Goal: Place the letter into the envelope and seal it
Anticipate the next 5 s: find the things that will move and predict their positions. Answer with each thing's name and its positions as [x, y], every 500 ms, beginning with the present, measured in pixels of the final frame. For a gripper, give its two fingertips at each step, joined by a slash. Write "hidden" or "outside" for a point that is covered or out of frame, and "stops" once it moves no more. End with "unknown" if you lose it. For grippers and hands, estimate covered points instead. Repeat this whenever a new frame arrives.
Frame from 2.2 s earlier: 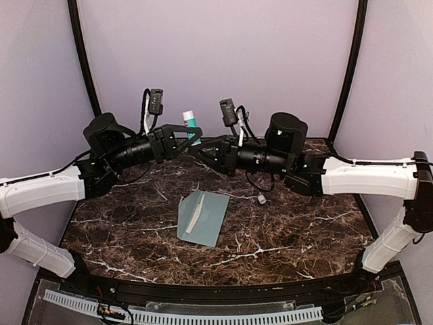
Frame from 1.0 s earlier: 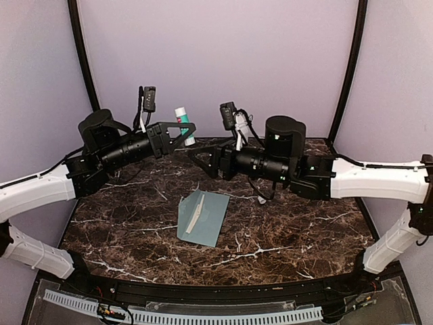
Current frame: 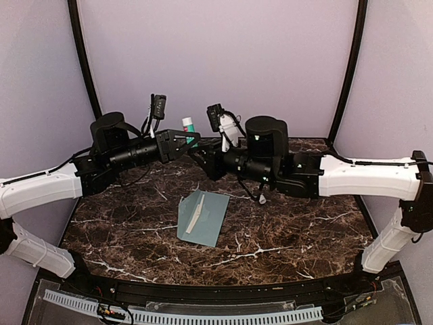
green and white glue stick: [190, 135] [185, 147] [183, 144] [183, 133] [185, 135] [187, 136] [189, 141] [180, 134] [179, 130] [184, 135] [187, 136]
robot's left gripper: [197, 137]/[199, 137] [195, 148]/[192, 151] [188, 137]/[185, 140] [189, 135]/[191, 135] [190, 138]/[193, 138] [193, 138]/[196, 138] [197, 143]/[194, 146] [194, 145]/[191, 148] [186, 130]/[188, 130] [189, 138]/[192, 138] [190, 139]/[193, 139]
robot's right gripper: [191, 150]/[195, 149] [196, 158]/[196, 155] [203, 145]/[206, 140] [181, 154]/[196, 149] [182, 154]/[190, 151] [185, 152]/[190, 150] [186, 161]/[187, 158] [188, 161]/[189, 154] [186, 158]/[199, 152] [179, 154]/[191, 149] [182, 154]/[187, 152]

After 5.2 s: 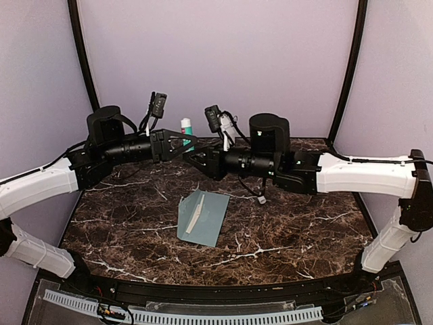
green and white glue stick: [188, 137] [184, 141] [175, 134] [173, 129] [176, 135] [178, 139] [177, 144] [174, 139] [174, 133] [177, 135] [177, 140]
robot's left gripper: [194, 140]/[196, 140] [195, 145]/[191, 148] [181, 127]/[180, 129] [178, 130]/[180, 130] [182, 138]/[184, 137] [184, 141]/[185, 141] [184, 150]/[181, 153] [179, 137]/[178, 139] [182, 134]/[183, 134] [185, 139]/[185, 139] [187, 145]/[187, 146]
robot's right gripper: [185, 155]/[189, 153] [187, 164]/[187, 161] [198, 146]/[206, 139] [178, 160]/[191, 156] [170, 155]/[179, 151] [174, 156]/[178, 155] [173, 169]/[173, 166] [184, 148]/[192, 140] [170, 170]/[184, 161] [172, 156]/[184, 150] [175, 161]/[179, 157]

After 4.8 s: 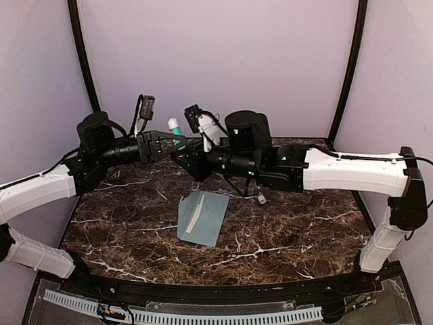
green and white glue stick: [177, 135] [177, 145] [175, 149] [171, 132] [174, 135] [176, 137] [174, 140] [169, 142] [168, 137] [170, 136] [172, 138]
robot's left gripper: [185, 140]/[186, 141] [187, 150]/[184, 153] [185, 154]/[180, 157] [179, 133]/[178, 135] [182, 139]/[183, 140] [183, 140]/[183, 141] [183, 145]/[180, 148] [181, 149]/[177, 153] [177, 137]/[174, 139] [181, 141]/[179, 142] [182, 139]/[178, 143]
robot's right gripper: [173, 155]/[179, 152] [172, 168]/[175, 164] [169, 175]/[172, 169] [183, 161]/[194, 151] [174, 157]/[185, 150] [173, 155]/[178, 152] [172, 163]/[175, 159] [172, 169]/[173, 165] [175, 162]/[180, 151] [170, 158]/[174, 152] [172, 157]/[174, 154]

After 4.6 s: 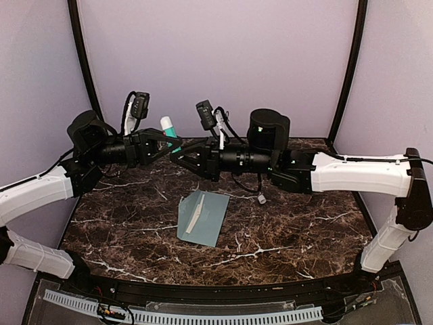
green and white glue stick: [171, 137] [172, 139] [173, 141] [173, 138] [171, 123] [179, 120] [181, 120] [181, 118] [183, 117] [185, 117] [205, 120]
robot's left gripper: [181, 141]/[179, 143] [182, 137]/[178, 141] [176, 133]/[174, 135] [174, 132]/[173, 132] [165, 113]/[163, 113] [176, 112]/[174, 111] [178, 111]/[176, 110] [179, 111]/[176, 109] [180, 111]/[178, 110] [180, 110]/[178, 109] [185, 118]/[178, 113]
robot's right gripper: [171, 157]/[173, 155] [172, 159]/[175, 156] [174, 161]/[176, 158] [175, 161]/[182, 154] [180, 136]/[190, 130] [175, 129]/[182, 126] [178, 124]/[183, 123] [179, 121]/[184, 119] [179, 115]/[184, 113] [178, 116]/[183, 115] [185, 118]/[188, 117]

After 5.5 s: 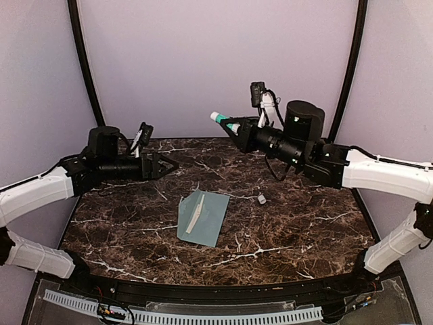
green and white glue stick: [226, 123] [227, 151] [227, 170] [227, 181] [227, 194] [228, 208] [225, 219] [224, 222] [222, 225] [218, 230] [216, 233]
blue-green envelope: [202, 217] [202, 217] [202, 217] [204, 219] [206, 221] [212, 235] stops
folded cream letter: [197, 214] [197, 214] [197, 214] [198, 215] [200, 217] [207, 230] stops
robot's left gripper: [166, 168]/[178, 166] [167, 207]/[180, 208] [175, 209]/[185, 209] [181, 209]/[185, 208] [187, 210]/[187, 210] [195, 222]/[195, 222] stops
robot's right gripper: [222, 123]/[226, 122] [224, 157]/[229, 155] [223, 170]/[227, 169] [224, 174]/[228, 173] [225, 190]/[229, 188] [226, 213]/[230, 211] [220, 223]/[225, 221] [221, 226]/[225, 224] [219, 229]/[223, 227] [215, 235]/[220, 232] [213, 237]/[217, 235]

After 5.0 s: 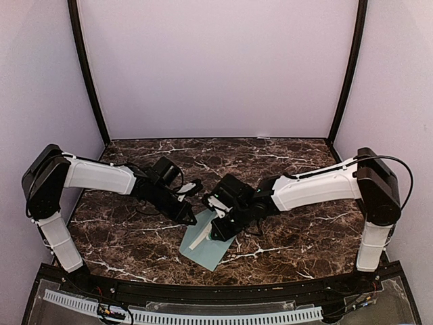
green and white glue stick: [216, 233] [216, 233] [218, 229] [221, 224] [222, 221] [218, 228] [214, 235] [218, 229] [222, 222] [221, 224] [216, 233]
robot's right gripper: [213, 237]/[217, 235] [214, 236]/[218, 234] [216, 232]/[220, 229] [219, 227]/[224, 224] [221, 225]/[225, 223] [215, 236]/[219, 233] [213, 240]/[217, 237] [216, 234]/[221, 232] [222, 225]/[226, 223] [220, 228]/[224, 226] [213, 241]/[217, 238]

